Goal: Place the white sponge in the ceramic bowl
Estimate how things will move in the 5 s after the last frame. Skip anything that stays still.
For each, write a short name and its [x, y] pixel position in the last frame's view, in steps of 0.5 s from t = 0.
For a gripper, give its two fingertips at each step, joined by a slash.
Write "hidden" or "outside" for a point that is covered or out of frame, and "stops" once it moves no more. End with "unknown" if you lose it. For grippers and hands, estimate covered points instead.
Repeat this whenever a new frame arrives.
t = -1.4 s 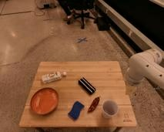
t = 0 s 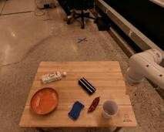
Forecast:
robot's right gripper: [128, 94]/[123, 79] [128, 94]/[123, 79] [122, 92]/[117, 77] [106, 91]/[99, 77] [95, 99]/[85, 87] [87, 107]/[76, 97] [83, 112]/[71, 102] [84, 111]/[72, 102] [82, 112]/[70, 104] [79, 112]/[70, 105] [75, 108]/[74, 107]

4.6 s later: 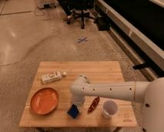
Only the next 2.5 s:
blue sponge: [75, 110] [73, 108] [62, 108] [55, 104] [48, 101] [44, 99]
robot's right gripper: [79, 111]/[71, 106] [73, 107]/[72, 107] [62, 106]/[61, 106] [53, 102]/[50, 101] [50, 100]/[36, 98] [51, 100]/[35, 97]

